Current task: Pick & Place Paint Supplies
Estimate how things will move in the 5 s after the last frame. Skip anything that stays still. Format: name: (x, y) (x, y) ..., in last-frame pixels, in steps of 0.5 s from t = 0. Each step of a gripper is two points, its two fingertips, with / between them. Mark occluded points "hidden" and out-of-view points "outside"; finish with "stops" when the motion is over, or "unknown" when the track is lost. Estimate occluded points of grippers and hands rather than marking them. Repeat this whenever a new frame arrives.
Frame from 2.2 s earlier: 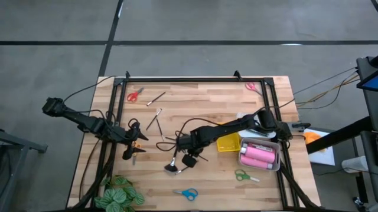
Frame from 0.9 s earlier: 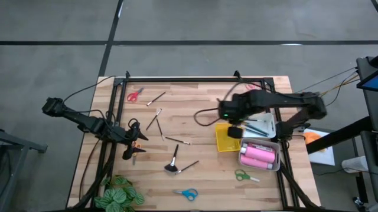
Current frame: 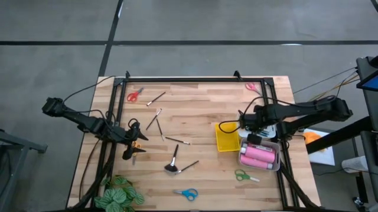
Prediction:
robot's right gripper: (252, 128)/(252, 128) (250, 128)/(250, 128) (249, 129)/(250, 126) (246, 127)/(247, 124) (216, 125)/(216, 121) (200, 139)/(199, 135) (193, 155)/(192, 151) (190, 162)/(189, 159) (192, 168)/(191, 164) (194, 165)/(193, 162) (196, 164)/(195, 161)

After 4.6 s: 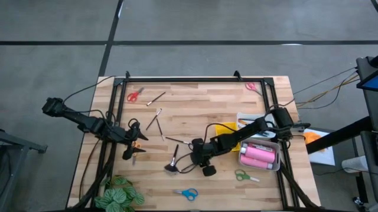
small black paintbrush: (187, 168) (188, 166) (189, 165) (189, 161) (192, 147) (210, 131) (239, 121) (251, 122) (251, 124) stops
robot's right gripper: (195, 163)/(194, 160) (196, 164)/(195, 162) (195, 162)/(195, 162) (199, 158)/(199, 158) (198, 146)/(198, 145) (219, 130)/(219, 130) (249, 120)/(249, 120) (262, 123)/(262, 123) (259, 125)/(259, 124) (259, 125)/(259, 125) (257, 127)/(258, 124)

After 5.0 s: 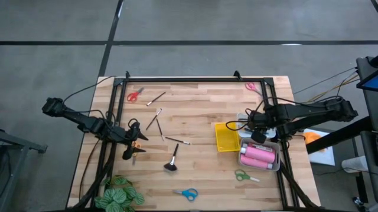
wide fan paintbrush: (173, 158) (173, 158) (173, 158) (173, 158) (173, 158) (173, 158) (173, 158) (173, 158) (171, 157) (171, 157) (171, 150)
robot's right gripper: (257, 127)/(258, 124) (238, 121)/(238, 118) (209, 131)/(208, 127) (186, 143)/(184, 140) (174, 151)/(172, 149) (177, 153)/(174, 151) (178, 150)/(176, 148) stops

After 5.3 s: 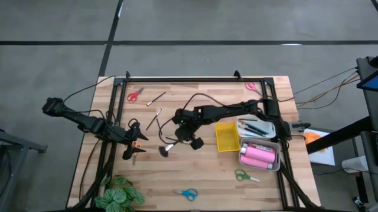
wide fan paintbrush: (171, 145) (190, 129) (222, 122) (246, 118) (253, 121) (252, 125) (253, 130) stops
robot's right gripper: (180, 141)/(179, 140) (199, 127)/(199, 126) (233, 121)/(233, 120) (257, 122)/(257, 121) (263, 126)/(263, 125) (261, 127)/(261, 126) (260, 128)/(261, 125) (243, 120)/(244, 117) (210, 117)/(211, 114) (190, 134)/(190, 131) (179, 141)/(180, 138)

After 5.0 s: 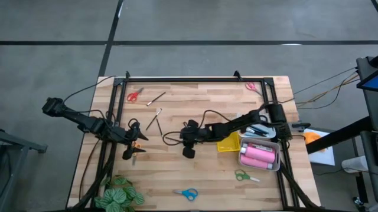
thin silver-tipped paintbrush: (178, 141) (178, 141) (178, 141) (178, 141) (179, 138) (195, 130) (225, 121) (247, 123) (249, 130) (248, 132) (250, 133)
robot's right gripper: (179, 141)/(180, 138) (182, 142)/(182, 139) (183, 142)/(183, 141) (184, 141)/(184, 141) (185, 140)/(185, 139) (196, 130)/(196, 129) (231, 119)/(231, 119) (254, 122)/(254, 122) (258, 129)/(259, 128) (254, 128)/(254, 128) (252, 129)/(254, 128)

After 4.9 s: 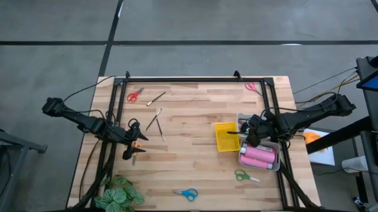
robot's left gripper: (148, 140)/(146, 151) (148, 140)/(146, 151) (148, 140)/(146, 151) (148, 140)/(146, 151) (148, 140)/(146, 151) (148, 140)/(146, 151) (148, 140)/(146, 151) (149, 137)/(147, 148) (150, 130)/(152, 138) (152, 128)/(153, 134) (142, 105)/(147, 113)
robot's right gripper: (253, 129)/(254, 128) (251, 129)/(253, 127) (239, 119)/(240, 117) (224, 112)/(224, 109) (221, 99)/(221, 96) stops

